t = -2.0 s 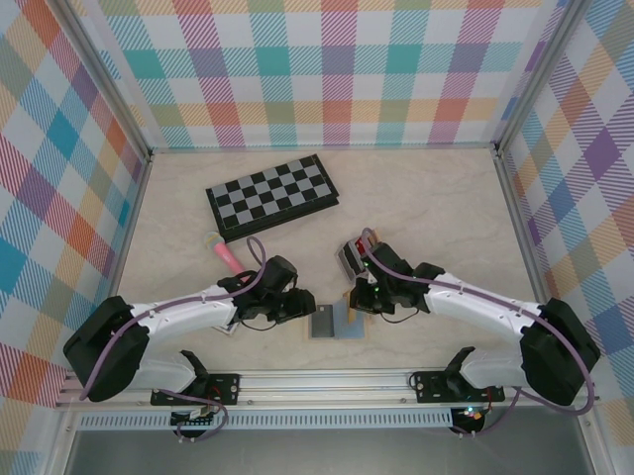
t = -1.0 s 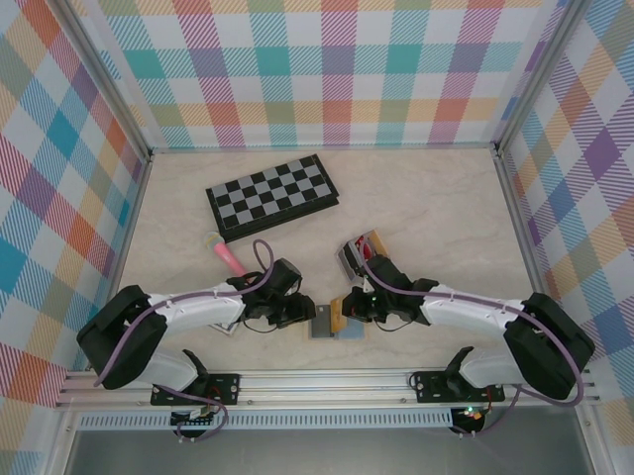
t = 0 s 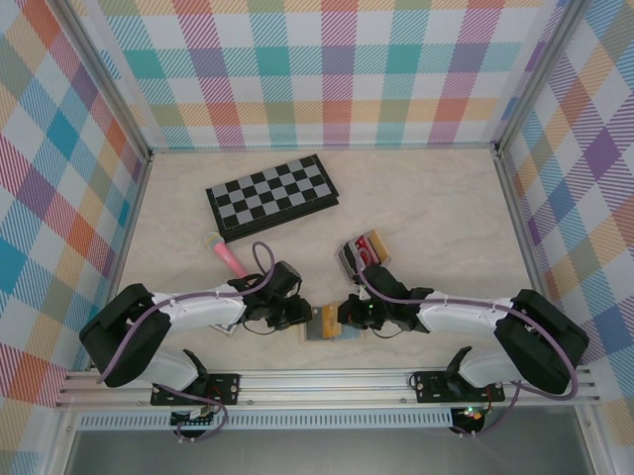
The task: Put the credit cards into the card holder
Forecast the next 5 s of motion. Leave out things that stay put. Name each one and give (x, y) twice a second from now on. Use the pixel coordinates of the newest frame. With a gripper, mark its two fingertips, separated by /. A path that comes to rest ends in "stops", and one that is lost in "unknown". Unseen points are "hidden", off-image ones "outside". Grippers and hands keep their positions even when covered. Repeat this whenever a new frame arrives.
gold credit card: (332, 320) (329, 320) (325, 321) (323, 322) stops
robot's left gripper: (300, 321)/(309, 318) (300, 321)/(308, 318) (300, 321)/(308, 318) (300, 321)/(308, 318) (300, 321)/(308, 318) (300, 321)/(308, 318) (300, 321)/(308, 318) (304, 297)/(318, 293) (326, 269)/(339, 262) (311, 271)/(323, 263) (298, 271)/(310, 261)
robot's right gripper: (337, 319)/(338, 319) (331, 321)/(332, 322) (323, 320)/(331, 322) (326, 319)/(336, 321) (325, 322)/(328, 322) (331, 321)/(335, 321) (327, 321)/(332, 322) (374, 254)/(393, 257) (364, 255)/(375, 254) (348, 256)/(360, 252) (349, 259)/(361, 254)

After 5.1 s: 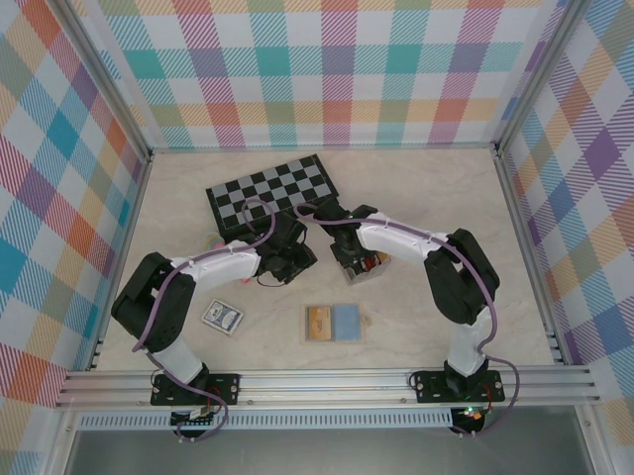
black credit card: (355, 261) (358, 260) (360, 259) (361, 258) (358, 245) (340, 251) stops
robot's left gripper: (297, 271)/(310, 262) (299, 269)/(311, 259) (299, 269)/(311, 259) (301, 267)/(314, 257) (307, 256)/(320, 245) (327, 245)/(336, 236) (335, 242)/(335, 241) (334, 242)/(334, 242) (330, 252)/(333, 247) (330, 257)/(332, 252) (332, 254)/(332, 254)
robot's right gripper: (350, 258)/(362, 252) (356, 252)/(361, 249) (359, 250)/(361, 249) (360, 245)/(361, 245) (362, 236)/(362, 236) (347, 246)/(347, 246) (351, 247)/(351, 247) stops

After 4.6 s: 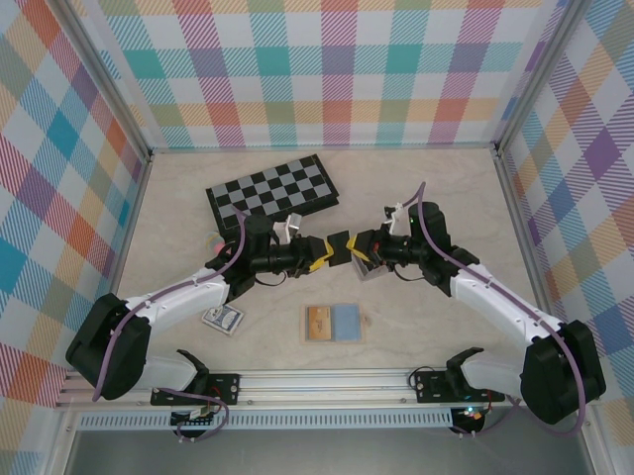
black credit card: (339, 248) (337, 255) (322, 303) (324, 314) (326, 318) (330, 319) (336, 322) (343, 324) stops
robot's left gripper: (330, 256)/(333, 252) (330, 256)/(330, 256) (313, 308)/(313, 308) (317, 316)/(317, 316) (320, 318)/(320, 318) (322, 321)/(322, 321) (324, 325)/(324, 325) (335, 327)/(339, 326) (333, 327)/(337, 327) (333, 328)/(340, 327) (320, 325)/(330, 325)
robot's right gripper: (349, 245)/(349, 245) (352, 253)/(355, 257) (357, 304)/(378, 309) (355, 315)/(372, 317) (359, 317)/(368, 318) (359, 317)/(365, 318) (359, 317)/(364, 318) (358, 317)/(362, 318) (358, 317)/(362, 318) (359, 317)/(364, 318) (371, 319)/(381, 320)

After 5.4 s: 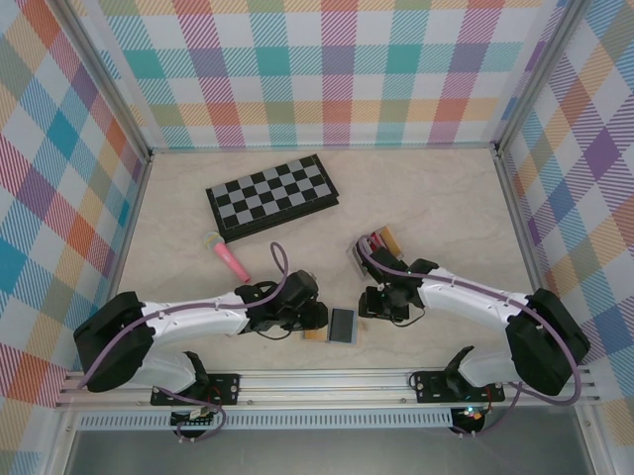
robot's left gripper: (314, 319)/(324, 318) (302, 304)/(314, 301) (293, 296)/(308, 290) (301, 289)/(317, 282) (339, 262)/(354, 254) (349, 262)/(359, 256) stops
robot's right gripper: (364, 313)/(380, 316) (363, 306)/(380, 309) (375, 288)/(393, 290) (378, 269)/(393, 270) (389, 236)/(405, 236) (386, 239)/(403, 237) (386, 243)/(402, 240) (387, 243)/(401, 239) (389, 240)/(397, 238) (386, 241)/(398, 238) (385, 243)/(398, 240)

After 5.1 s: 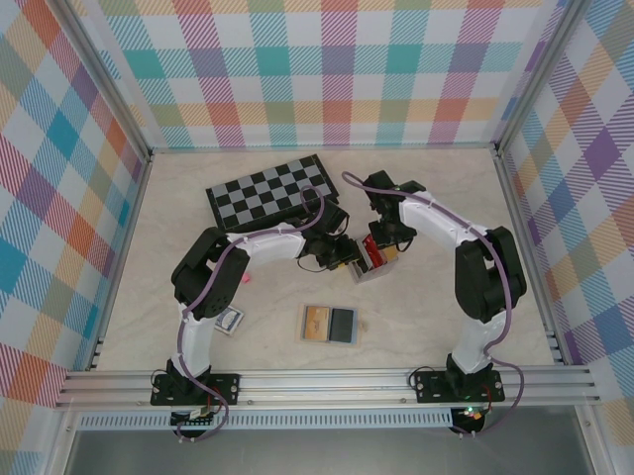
gold card with black stripe: (385, 245) (384, 244) (385, 246) (386, 247) (386, 248) (376, 269) (367, 290) (357, 311) (355, 311) (353, 311) (349, 310)
robot's left gripper: (346, 262)/(355, 258) (346, 262)/(355, 258) (346, 263)/(355, 259) (344, 263)/(355, 259) (339, 259)/(352, 253) (299, 292)/(313, 287) (291, 310)/(305, 305) (293, 319)/(307, 315) stops
robot's right gripper: (385, 243)/(397, 239) (388, 240)/(395, 238) (388, 236)/(390, 235) (383, 232)/(383, 232) (389, 244)/(389, 244) (362, 299)/(362, 299) (364, 311)/(364, 311) (362, 312)/(362, 312) (364, 311)/(364, 311) (360, 312)/(360, 312) (355, 311)/(355, 311)

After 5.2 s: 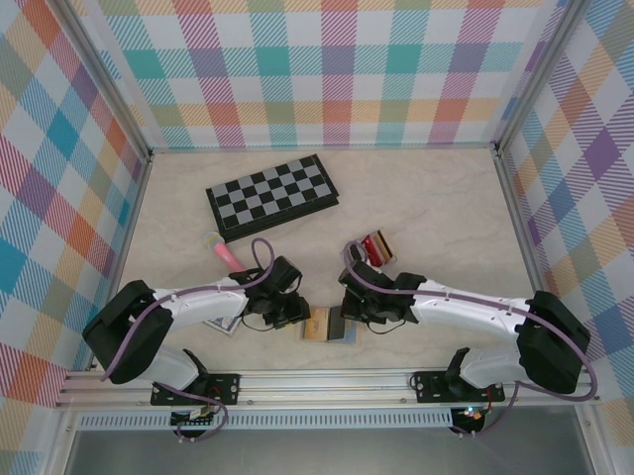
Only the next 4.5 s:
gold card with black stripe: (348, 310) (332, 313) (343, 318) (336, 318) (339, 320) (336, 320) (334, 320) (332, 321) (325, 321) (319, 321)
robot's right gripper: (349, 310)/(349, 310) (334, 309)/(334, 309) (346, 315)/(346, 315) (340, 316)/(340, 316) (343, 318)/(343, 318) (339, 318)/(339, 318) (337, 321)/(337, 321) (337, 320)/(337, 320) (333, 323)/(333, 323) (320, 319)/(320, 319)

